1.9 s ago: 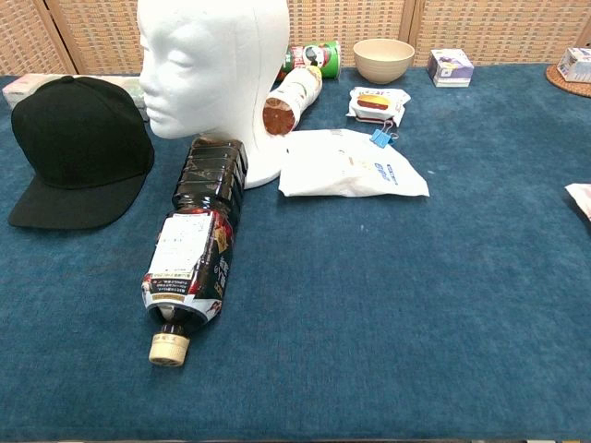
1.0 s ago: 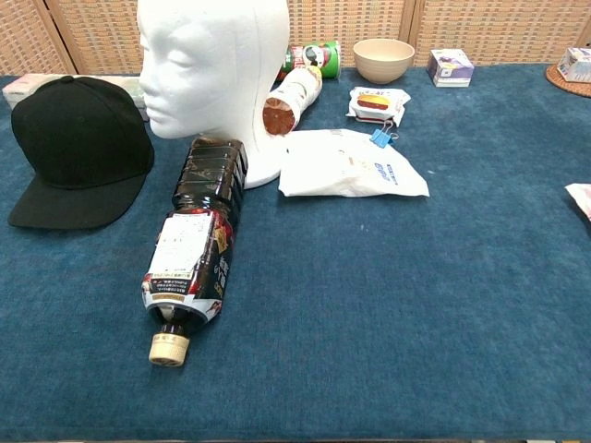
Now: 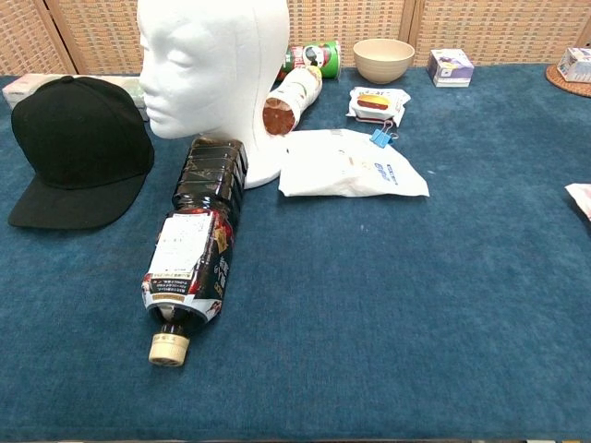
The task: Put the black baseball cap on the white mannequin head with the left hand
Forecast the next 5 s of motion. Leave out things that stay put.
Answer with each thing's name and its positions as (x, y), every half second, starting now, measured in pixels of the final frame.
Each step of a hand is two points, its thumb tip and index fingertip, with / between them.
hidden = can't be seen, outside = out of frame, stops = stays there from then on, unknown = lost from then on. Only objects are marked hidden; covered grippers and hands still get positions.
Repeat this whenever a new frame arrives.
black baseball cap: (81, 152) (81, 152) (81, 152) (81, 152) (82, 151) (88, 138) (94, 105) (103, 87) (90, 85) (59, 74) (70, 29)
left robot hand: outside outside (30, 229)/(9, 204) (43, 234)/(25, 208) (50, 231)/(34, 209) (55, 213)/(59, 178) (55, 153)/(51, 113) (58, 123)/(65, 111) (54, 106)/(53, 89) outside outside

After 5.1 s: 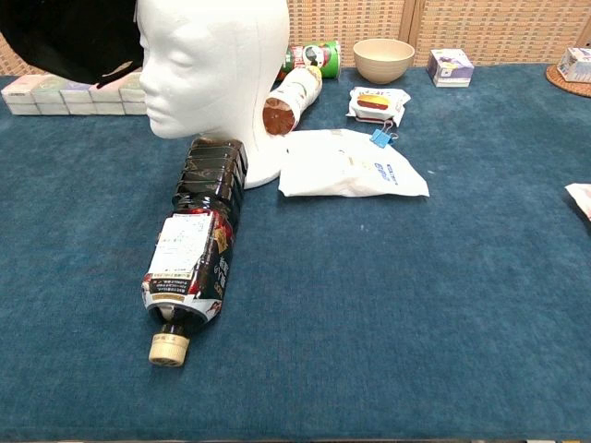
black baseball cap: (72, 20) hidden hidden (230, 0) (224, 0) (214, 0) (213, 0) (208, 0) (200, 0) (197, 2) (206, 0)

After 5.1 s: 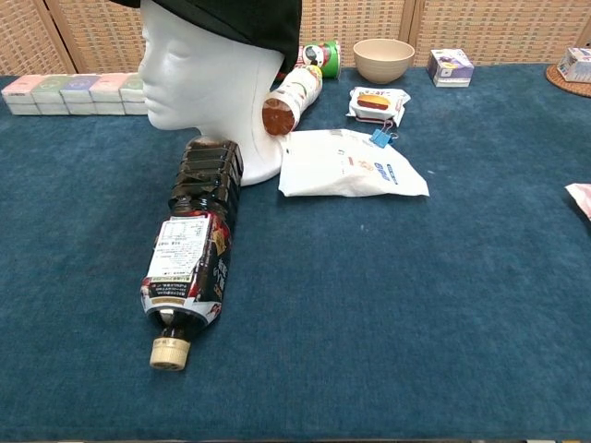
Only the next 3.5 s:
black baseball cap: (209, 0) (208, 0) (211, 9) (206, 12) stops

